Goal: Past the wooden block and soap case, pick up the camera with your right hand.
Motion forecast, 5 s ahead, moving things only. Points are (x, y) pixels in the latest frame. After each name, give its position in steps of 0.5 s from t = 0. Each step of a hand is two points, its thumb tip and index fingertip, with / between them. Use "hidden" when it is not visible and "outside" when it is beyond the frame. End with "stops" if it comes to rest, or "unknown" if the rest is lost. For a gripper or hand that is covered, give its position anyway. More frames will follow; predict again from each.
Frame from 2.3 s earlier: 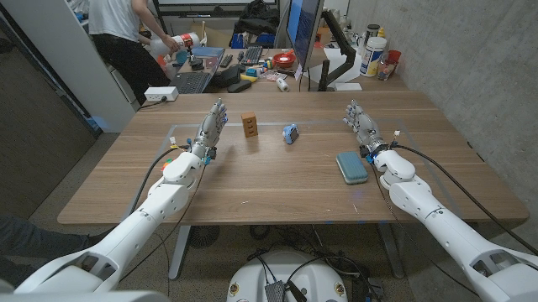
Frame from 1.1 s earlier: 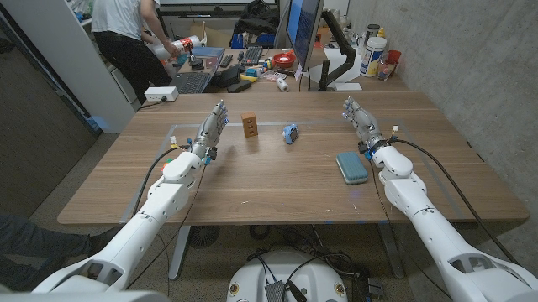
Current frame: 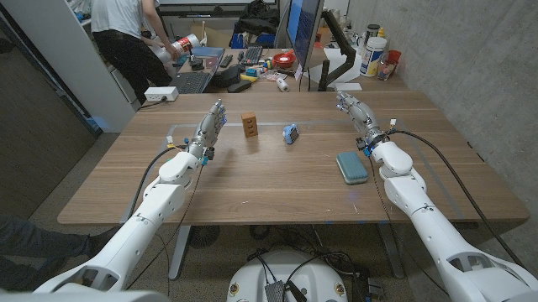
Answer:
right robot hand: (341, 98)/(340, 91) (336, 95)/(335, 89) (330, 92)/(329, 86) (322, 92)/(323, 85) (316, 94)/(317, 86) (309, 98)/(312, 86) (303, 101)/(307, 86) (299, 104)/(304, 87) (295, 108)/(301, 88) (292, 111)/(299, 90) (288, 114)/(298, 92)
person's right hand: (179, 53)/(177, 59) (179, 54)/(177, 60) (179, 55)/(176, 60) (179, 52)/(176, 57) (177, 38)/(175, 44) (173, 20)/(173, 24) (166, 14)/(167, 19) (166, 18)/(166, 24) (168, 18)/(169, 23) (168, 20)/(168, 26) (168, 23)/(166, 29)
person's left hand: (162, 44)/(165, 49) (161, 42)/(165, 45) (160, 37)/(163, 40) (162, 30)/(166, 32) (162, 23)/(166, 27) (159, 20)/(162, 25) (163, 15)/(167, 19) (160, 17)/(163, 21) (154, 21)/(157, 26) stops

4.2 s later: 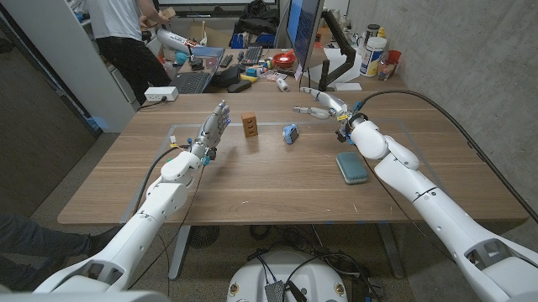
right robot hand: (293, 109)/(300, 89) (290, 112)/(299, 91) (287, 115)/(297, 93) (286, 118)/(296, 94) (285, 120)/(295, 96) (284, 122)/(294, 99) (284, 125)/(294, 101) (283, 127)/(294, 103) (283, 129)/(294, 105) (283, 132)/(294, 108) (282, 133)/(293, 110)
person's right hand: (168, 18)/(170, 23) (168, 21)/(167, 27) (167, 25)/(164, 30) (165, 42)/(163, 50) (167, 49)/(164, 57) (166, 46)/(163, 53) (165, 44)/(163, 51) (164, 42)/(162, 48) (163, 40)/(162, 47) outside outside
person's left hand: (155, 22)/(157, 26) (155, 23)/(157, 28) (155, 24)/(157, 29) (154, 33)/(157, 37) (155, 40)/(157, 44) outside outside outside outside outside outside

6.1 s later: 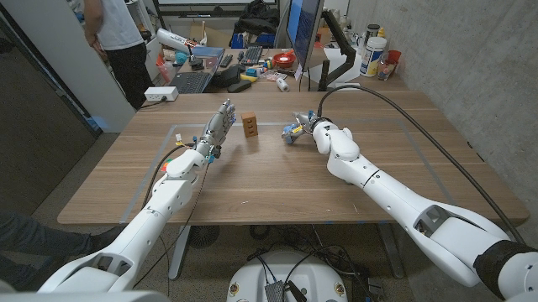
small blue camera: (291, 133) (291, 133) (291, 133) (291, 133) (291, 132) (291, 132) (292, 131) (292, 130) (293, 127) (293, 124) (293, 118)

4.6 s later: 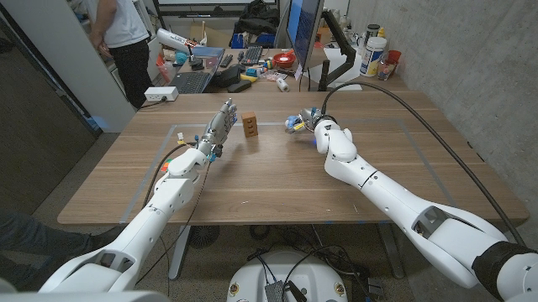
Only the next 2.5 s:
small blue camera: (293, 123) (292, 117) (292, 111) (292, 103) (292, 97) (292, 94)
right robot hand: (286, 132)/(295, 116) (285, 126)/(295, 110) (284, 120)/(294, 104) (284, 113)/(294, 97) (284, 107)/(294, 91) (284, 103)/(294, 87)

